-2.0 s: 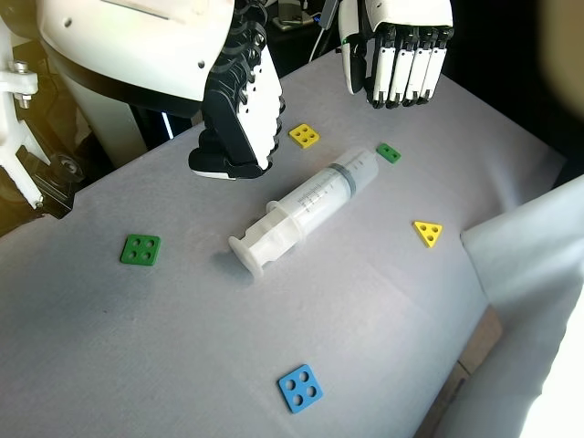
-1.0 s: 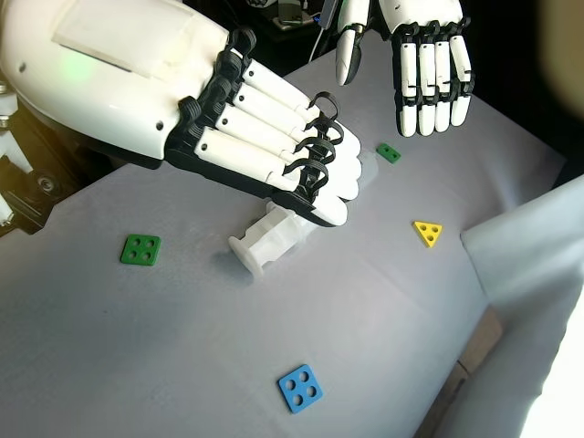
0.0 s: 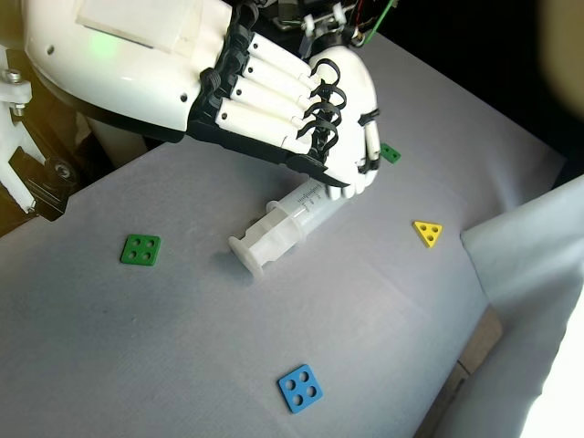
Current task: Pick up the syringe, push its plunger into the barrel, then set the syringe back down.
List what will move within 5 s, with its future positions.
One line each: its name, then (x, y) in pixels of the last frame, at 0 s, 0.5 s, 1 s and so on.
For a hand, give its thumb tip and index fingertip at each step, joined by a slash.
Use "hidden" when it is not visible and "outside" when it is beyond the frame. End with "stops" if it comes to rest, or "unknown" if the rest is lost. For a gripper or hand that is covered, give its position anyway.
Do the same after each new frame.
large translucent plastic syringe: (306, 210) (306, 210) (305, 209) (302, 206) (302, 206) (301, 205) (298, 201) (298, 197) (308, 193) (319, 188) (325, 186)
left robot hand: (274, 64)/(357, 111) (276, 62)/(358, 109) (280, 52)/(362, 101) (296, 17)/(377, 78) (294, 11)/(375, 83) (292, 5)/(374, 88) (275, 25)/(369, 120) (261, 46)/(358, 154) (254, 73)/(326, 192) (248, 100)/(295, 231) (235, 116)/(270, 246)
right robot hand: (294, 123)/(334, 198) (294, 156)/(327, 222) (301, 180)/(331, 239) (299, 181)/(327, 240) (300, 182)/(326, 237) (300, 183)/(324, 235) (298, 177)/(322, 227) (298, 172)/(323, 221) (307, 166)/(335, 219) (316, 159)/(346, 217) (321, 156)/(351, 217)

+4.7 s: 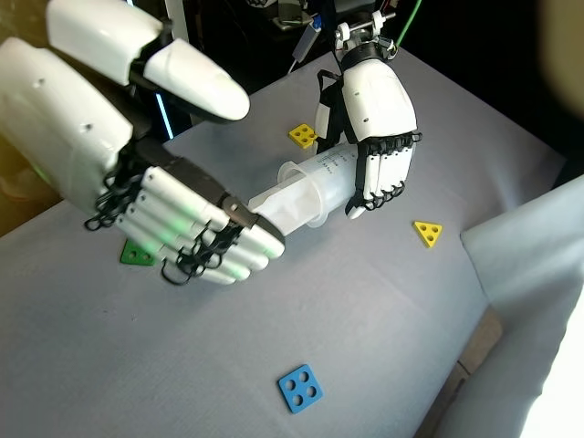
large translucent plastic syringe: (323, 186) (326, 185) (334, 188) (345, 191) (358, 191) (370, 186) (377, 177) (375, 175) (368, 176) (359, 177) (344, 181)
left robot hand: (245, 110)/(282, 246) (228, 120)/(261, 246) (236, 134)/(263, 243) (253, 144)/(274, 242) (275, 143)/(293, 242) (301, 131)/(318, 228) (322, 108)/(341, 201) (316, 101)/(339, 195) (303, 93)/(333, 194) (293, 82)/(340, 193) (281, 130)/(345, 229)
right robot hand: (319, 157)/(350, 216) (322, 155)/(351, 218) (327, 157)/(359, 220) (334, 159)/(370, 221) (344, 161)/(383, 219) (350, 161)/(390, 216) (350, 160)/(387, 215) (345, 156)/(381, 216) (338, 154)/(371, 219) (332, 157)/(358, 220) (325, 164)/(340, 223)

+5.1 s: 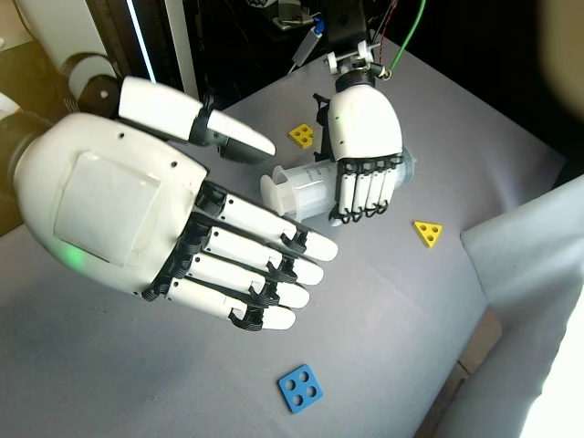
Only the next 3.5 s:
large translucent plastic syringe: (339, 183) (327, 184) (321, 186) (318, 199) (315, 211) (313, 221) stops
left robot hand: (274, 152)/(336, 252) (266, 166)/(327, 248) (269, 162)/(332, 240) (272, 158)/(336, 237) (276, 153)/(341, 233) (277, 151)/(336, 230) (271, 148)/(295, 198) (266, 146)/(263, 172)
right robot hand: (321, 166)/(334, 224) (311, 168)/(321, 222) (306, 170)/(317, 223) (291, 156)/(324, 228) (277, 143)/(332, 232) (259, 130)/(343, 227) (302, 90)/(354, 147) (337, 58)/(362, 83)

